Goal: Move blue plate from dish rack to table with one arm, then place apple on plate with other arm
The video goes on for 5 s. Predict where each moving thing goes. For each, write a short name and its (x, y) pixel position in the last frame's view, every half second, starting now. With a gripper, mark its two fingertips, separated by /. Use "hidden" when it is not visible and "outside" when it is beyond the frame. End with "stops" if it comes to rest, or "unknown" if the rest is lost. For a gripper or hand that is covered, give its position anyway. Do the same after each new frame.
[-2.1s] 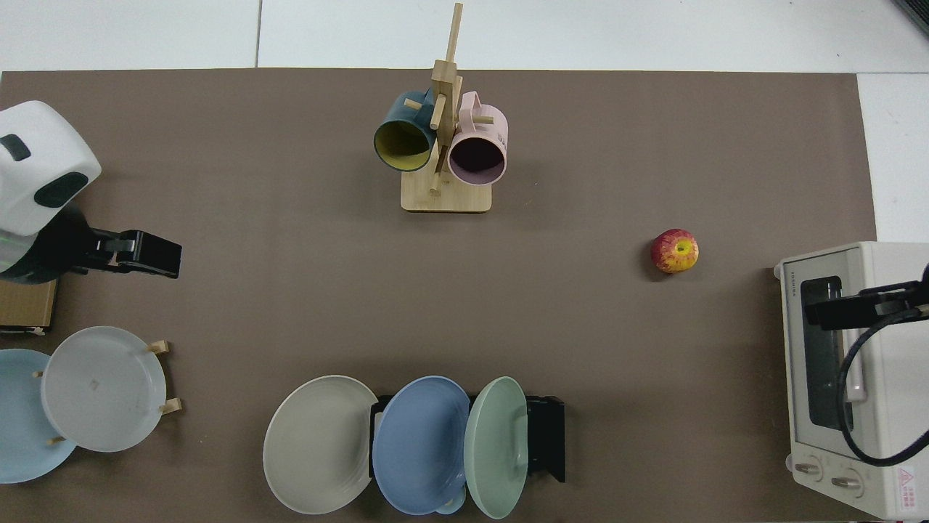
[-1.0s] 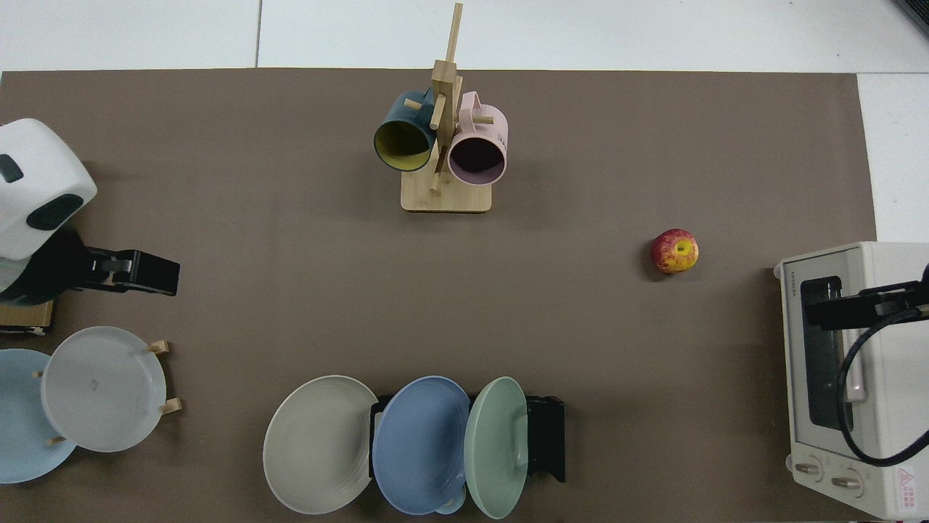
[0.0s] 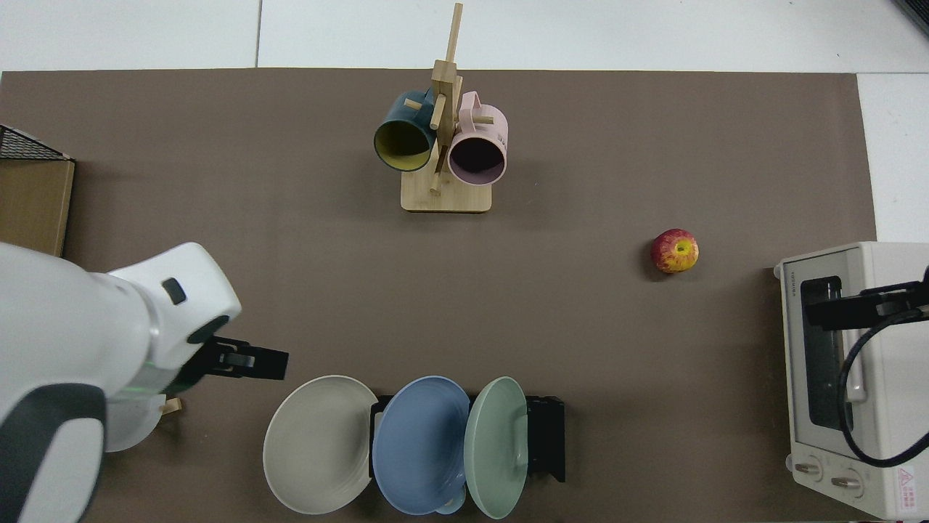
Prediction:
blue plate: (421, 445) (421, 445) (421, 445) (421, 445) (411, 450) (366, 358) (381, 295) (390, 302) (419, 313) (433, 317) (431, 315)
red apple: (674, 250) (674, 250) (674, 250) (674, 250) (674, 250) (674, 250) (674, 250) (674, 250) (679, 232) (626, 227) (523, 262)
left gripper: (287, 357)/(285, 375) (397, 412)/(394, 425) (419, 425)/(416, 438) (424, 430)/(421, 443) (406, 429)/(403, 441) (334, 335)/(333, 347) (342, 275)/(343, 286) (356, 280)/(356, 291) (383, 288)/(383, 298) (386, 282)/(384, 293) (325, 271)/(320, 286)
right gripper: (806, 308)/(809, 325) (760, 261)/(764, 279) (712, 240)/(718, 257) (646, 220)/(653, 236) (646, 232)/(665, 257) (653, 235)/(669, 264) (653, 235)/(669, 264) (656, 237)/(669, 263) (658, 221)/(671, 245) (603, 216)/(616, 240) (500, 251)/(513, 276)

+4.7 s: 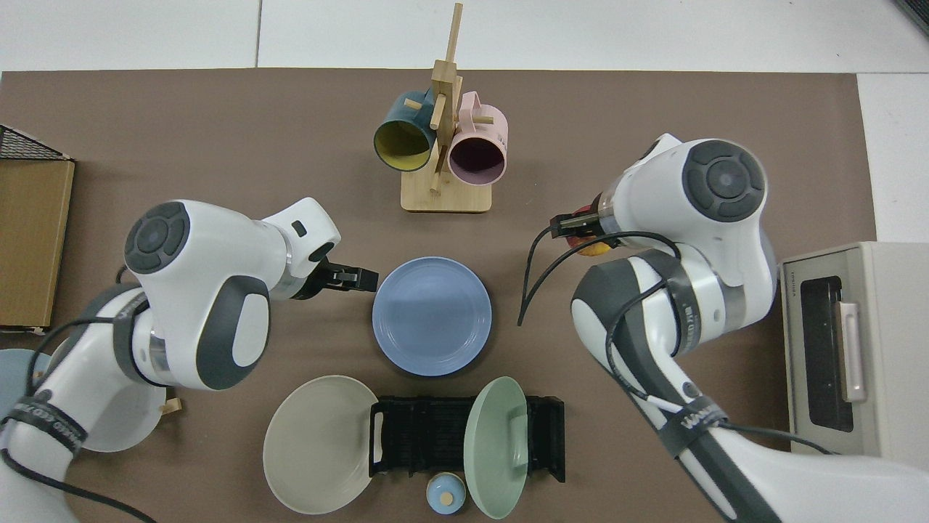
red apple: (594, 231) (484, 279) hidden hidden (437, 314) stops
left gripper: (377, 276)/(374, 288) (296, 268)/(290, 285) (221, 258)/(216, 277) (213, 257)/(209, 276) (195, 259)/(192, 278) (185, 260)/(182, 279) stops
right gripper: (570, 219)/(584, 244) (461, 269)/(474, 293) (423, 298)/(436, 325) (421, 299)/(434, 330) (424, 283)/(432, 304) (464, 252)/(469, 268) (596, 230)/(600, 247) (704, 240)/(708, 258) (737, 261)/(741, 279) (745, 266)/(749, 285) (745, 266)/(749, 285)

